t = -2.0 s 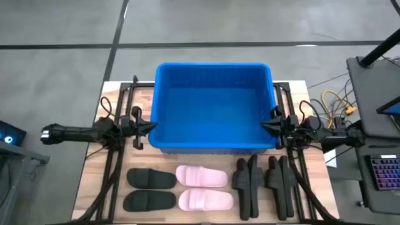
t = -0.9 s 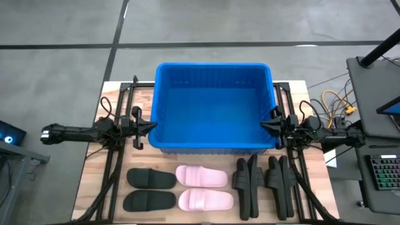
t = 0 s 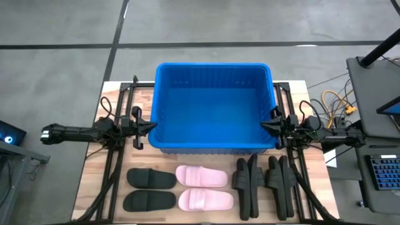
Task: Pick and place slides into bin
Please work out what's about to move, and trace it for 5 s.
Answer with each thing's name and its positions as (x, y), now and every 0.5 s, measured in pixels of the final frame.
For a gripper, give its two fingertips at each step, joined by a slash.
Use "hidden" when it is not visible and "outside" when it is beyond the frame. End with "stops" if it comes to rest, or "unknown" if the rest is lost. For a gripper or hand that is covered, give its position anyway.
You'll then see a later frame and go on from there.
robot's left gripper: (158, 126)/(158, 126) (158, 126)/(158, 126) (158, 126)/(158, 126) (158, 125)/(158, 125) (134, 110)/(134, 110) (133, 99)/(131, 105) (137, 97)/(132, 109) (156, 104)/(150, 112) (185, 114)/(182, 122) (199, 133)/(202, 141) (164, 167)/(172, 172)
robot's right gripper: (261, 124)/(261, 123) (261, 124)/(261, 123) (262, 123)/(262, 122) (267, 118)/(267, 117) (270, 113)/(269, 113) (270, 110)/(270, 109) (294, 106)/(293, 105) (291, 101)/(291, 100) (306, 94)/(306, 93) (304, 95)/(303, 94) (301, 97)/(301, 96)

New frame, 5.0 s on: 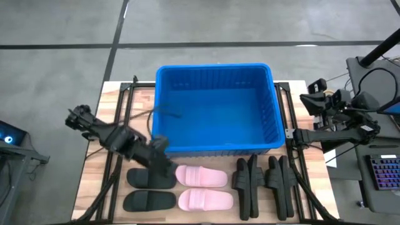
black slide sandal: (149, 201) (149, 201) (149, 201) (149, 201) (152, 200) (156, 198) (160, 196) (187, 164) (202, 118) (189, 102) (180, 105)
robot's left gripper: (164, 167)/(172, 172) (149, 191)/(159, 194) (141, 207)/(151, 209) (139, 200)/(149, 201) (139, 200)/(148, 202) (141, 202)/(142, 202) (148, 200)/(148, 200) (197, 148)/(197, 148) (199, 98)/(199, 98) (185, 87)/(185, 87) (179, 97)/(179, 97)
robot's right gripper: (301, 97)/(301, 96) (297, 99)/(297, 98) (297, 99)/(297, 98) (297, 99)/(297, 98) (297, 99)/(297, 98) (297, 99)/(297, 98) (297, 99)/(297, 98) (297, 99)/(297, 98) (307, 93)/(307, 92) (308, 89)/(308, 88) (308, 86)/(307, 86)

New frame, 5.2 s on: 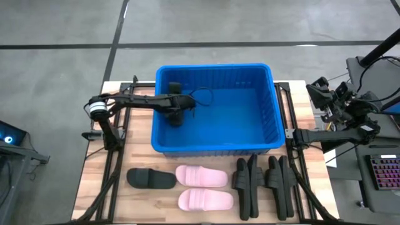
robot's left gripper: (177, 96)/(177, 96) (177, 95)/(177, 95) (177, 95)/(177, 97) (178, 91)/(178, 101) (180, 84)/(180, 98) (187, 85)/(195, 99) (187, 111)/(196, 113) (166, 155)/(180, 157) (147, 171)/(163, 175) (139, 178)/(154, 183) (136, 179)/(149, 183)

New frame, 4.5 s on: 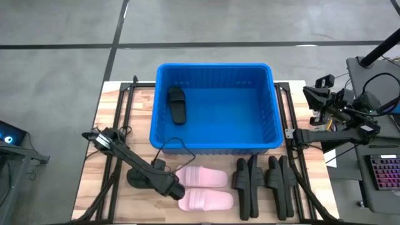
black slide sandal: (151, 179) (149, 178) (151, 178) (154, 179) (183, 182) (207, 149) (195, 107) (184, 103) (177, 103) stops
robot's left gripper: (139, 178)/(153, 184) (135, 179)/(148, 183) (138, 179)/(145, 181) (145, 176)/(145, 176) (171, 182)/(171, 182) (213, 128)/(213, 128) (192, 92)/(192, 92) (177, 89)/(177, 89) (172, 91)/(172, 91) (172, 88)/(176, 98) (173, 92)/(176, 107)

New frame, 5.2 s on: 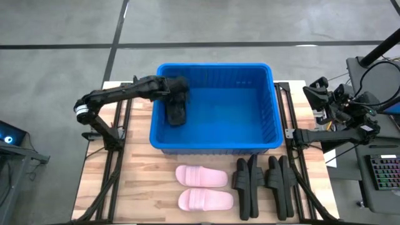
robot's left gripper: (179, 96)/(184, 111) (192, 133)/(199, 139) (192, 173)/(207, 177) (192, 184)/(208, 189) (186, 182)/(203, 182) (189, 175)/(205, 173) (185, 177)/(202, 177) (185, 184)/(202, 184) (180, 182)/(194, 182) (180, 181)/(189, 181) (183, 181)/(185, 181)
robot's right gripper: (304, 88)/(304, 88) (304, 89)/(304, 88) (304, 89)/(304, 88) (303, 89)/(303, 88) (300, 91)/(300, 90) (297, 93)/(297, 92) stops

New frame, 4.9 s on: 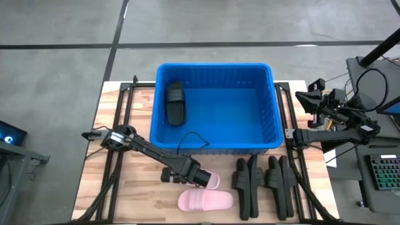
pink slide sandal: (194, 178) (206, 175) (218, 173) (229, 171) (221, 146) (213, 121) (205, 102) (198, 103) (194, 103) stops
robot's left gripper: (182, 181)/(186, 181) (183, 175)/(183, 175) (201, 175)/(201, 175) (229, 162)/(229, 163) (227, 107)/(227, 107) (200, 85)/(200, 85) (196, 92)/(196, 92) (189, 93)/(189, 93) (186, 92)/(187, 93) (187, 95)/(194, 102) (197, 94)/(203, 104)
robot's right gripper: (296, 94)/(296, 93) (296, 94)/(296, 93) (295, 94)/(295, 94) (293, 95)/(293, 94) (297, 93)/(297, 92) (308, 89)/(308, 88) (315, 84)/(314, 83) stops

